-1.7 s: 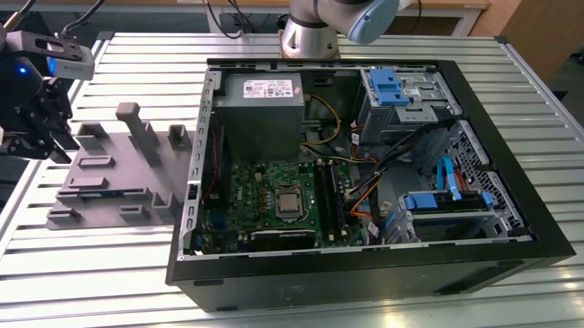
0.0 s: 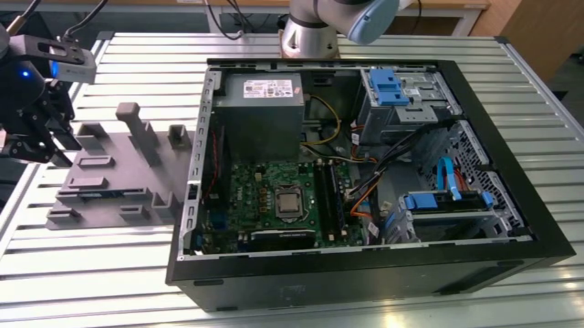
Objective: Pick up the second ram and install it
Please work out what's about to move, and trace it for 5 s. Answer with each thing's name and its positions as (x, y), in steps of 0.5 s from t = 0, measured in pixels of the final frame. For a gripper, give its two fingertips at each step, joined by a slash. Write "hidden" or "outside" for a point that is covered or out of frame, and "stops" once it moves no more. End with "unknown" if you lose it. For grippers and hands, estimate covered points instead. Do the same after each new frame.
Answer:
gripper: (73, 151)/(65, 166) (74, 151)/(66, 167) (75, 154)/(67, 169) (76, 156)/(68, 172) (77, 158)/(69, 173) (77, 158)/(69, 174) (77, 160)/(70, 176) (78, 162)/(71, 178) stops

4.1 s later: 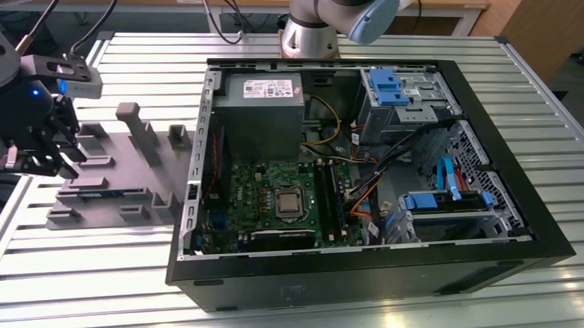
gripper: (79, 163)/(71, 178) (79, 164)/(71, 180) (79, 166)/(72, 181) (79, 166)/(72, 181) (79, 166)/(72, 182) (80, 169)/(73, 185) (82, 172)/(75, 188) stops

